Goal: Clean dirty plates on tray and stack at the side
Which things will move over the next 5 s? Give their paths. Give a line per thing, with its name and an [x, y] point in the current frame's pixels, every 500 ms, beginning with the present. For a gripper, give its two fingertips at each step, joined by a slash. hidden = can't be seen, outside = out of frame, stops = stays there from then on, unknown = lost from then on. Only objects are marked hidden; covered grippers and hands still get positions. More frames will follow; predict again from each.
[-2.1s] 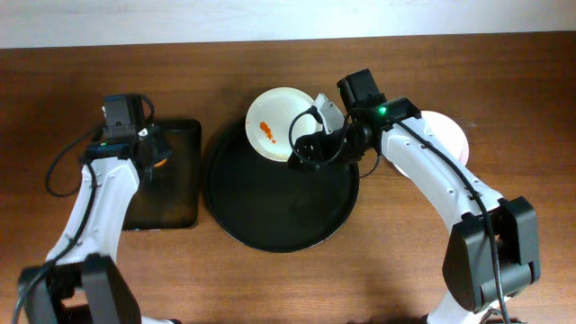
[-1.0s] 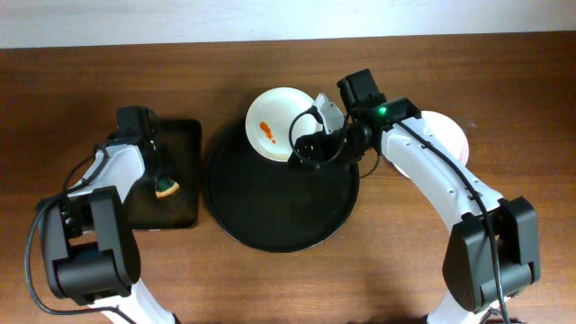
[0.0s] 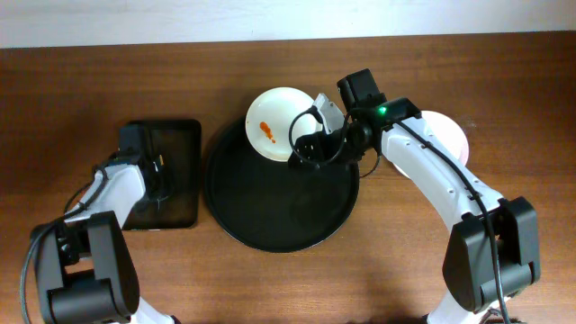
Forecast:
green and yellow sponge: [160, 176] [160, 184] [161, 164] [174, 139] [205, 145] [243, 174] [252, 191] [243, 187] [235, 184] [229, 181] [228, 180]
robot's left gripper: [153, 198]/[174, 187] [146, 198]/[173, 183] [162, 187]/[162, 187] [140, 143]/[140, 143] [205, 147]/[205, 147] [249, 195]/[265, 195] [257, 188]/[257, 188] [247, 181]/[247, 181] [231, 174]/[231, 174] stops
robot's right gripper: [290, 164]/[322, 158] [290, 164]/[322, 158] [290, 164]/[322, 158] [290, 162]/[321, 156] [306, 116]/[345, 108] [323, 120]/[360, 114] [324, 124]/[360, 117] [324, 128]/[356, 121] [303, 108]/[335, 95] [305, 114]/[324, 100] [308, 116]/[313, 112]

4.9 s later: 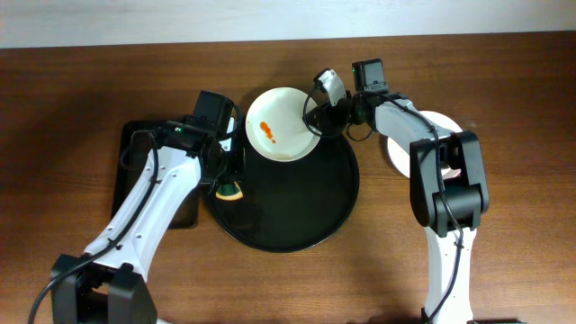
white plate with orange stain: [284, 124] [288, 142] [319, 159] [318, 168] [318, 171] [316, 168] stops
green and yellow sponge: [229, 181] [228, 179] [237, 167] [268, 180] [275, 182] [275, 182] [284, 174] [297, 163] [305, 165] [304, 170] [305, 171]
robot's left gripper: [232, 174]/[232, 174] [230, 173]/[230, 173] [240, 158]/[240, 158] [279, 177]/[279, 177] [280, 175]/[280, 175] [280, 175]/[280, 175] [281, 172]/[281, 172] [299, 144]/[299, 144] [307, 163]/[307, 163] stops
robot's right gripper: [305, 119]/[314, 112] [314, 116]/[314, 116] [351, 137]/[351, 137] [352, 157]/[352, 157] [352, 163]/[369, 163] [334, 177]/[342, 176] [341, 179]/[345, 179] [359, 183]/[365, 184] [342, 154]/[342, 154] [339, 165]/[339, 165] [345, 162]/[345, 162]

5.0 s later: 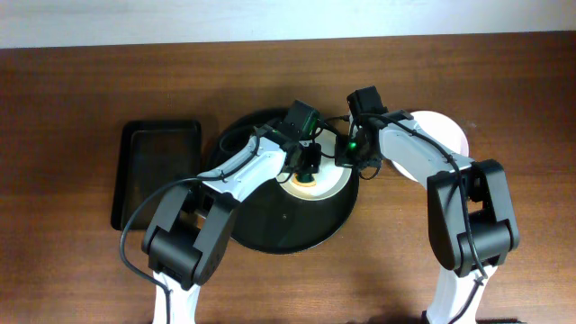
white plate with orange stain: [314, 165] [315, 164] [315, 164] [315, 163] [315, 163] [314, 162] [315, 163] [318, 164] [319, 166] [310, 164] [294, 153]
green and yellow sponge: [305, 171] [309, 165] [295, 166] [294, 166] [292, 167] [268, 169] [249, 169] [238, 164] [231, 158] [238, 151] [233, 152]
robot's left gripper: [310, 163]/[310, 163] [308, 157]/[308, 157] [278, 156]/[278, 156] [273, 131]/[273, 131] [288, 160]/[288, 160] [231, 138]/[231, 138] [257, 173]/[259, 173] [232, 151]/[232, 151] [240, 153]/[240, 153] [242, 142]/[242, 142] [234, 143]/[234, 143]
robot's right gripper: [345, 162]/[345, 162] [346, 161]/[346, 161] [345, 161]/[345, 161] [346, 161]/[346, 161] [346, 161]/[346, 161] [346, 161]/[346, 161] [347, 161]/[347, 161] [347, 161]/[348, 161] [342, 156]/[367, 154] [328, 188]/[344, 186] [315, 168]/[327, 166]

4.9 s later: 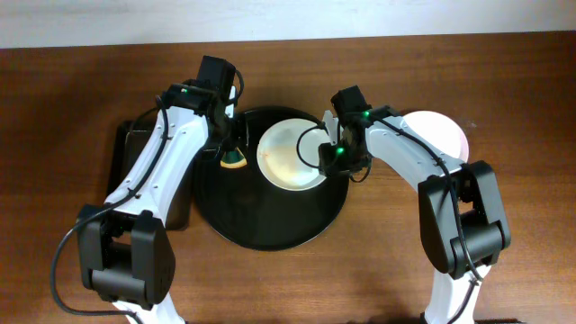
white plate with orange stain: [295, 154] [290, 149] [284, 144] [296, 128] [293, 117] [290, 106] [339, 120] [388, 133] [428, 144] stops
green and yellow sponge: [233, 152] [233, 152] [232, 152] [225, 152] [213, 152] [200, 151] [207, 152] [214, 152] [216, 154] [199, 159] [181, 165]
robot's left gripper: [235, 143]/[235, 143] [234, 143]/[234, 143] [234, 143]/[234, 143] [233, 142]/[233, 142] [199, 138]/[199, 138] [201, 142]/[201, 142] [206, 144]/[206, 144] [223, 145]/[223, 145] [223, 145]/[223, 145] [198, 144]/[198, 144] [155, 156]/[194, 137]
robot's right gripper: [319, 171]/[330, 170] [310, 150]/[324, 147] [318, 143]/[319, 143] [328, 89]/[328, 89] [319, 95]/[319, 94] [310, 103]/[311, 103] [384, 104]/[384, 104] [457, 147]/[457, 147] [455, 145]/[474, 157] [325, 147]/[356, 143] [285, 175]/[319, 155]

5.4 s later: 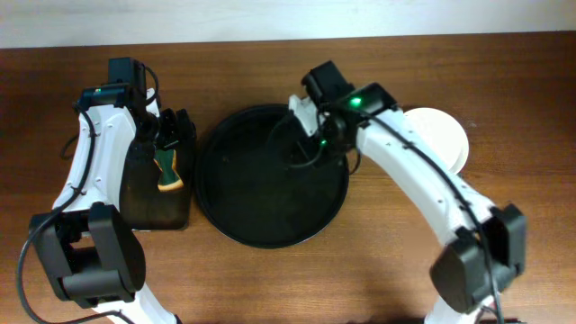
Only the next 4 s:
robot's left gripper: [155, 156]/[194, 137] [155, 156]/[194, 138] [155, 156]/[194, 138] [155, 156]/[194, 138] [155, 156]/[194, 138] [87, 153]/[142, 130] [118, 189]/[168, 184] [143, 211]/[188, 202] [143, 211]/[188, 202]
robot's right gripper: [295, 161]/[331, 140] [481, 155]/[572, 140] [433, 185]/[496, 176] [401, 201]/[448, 194] stops

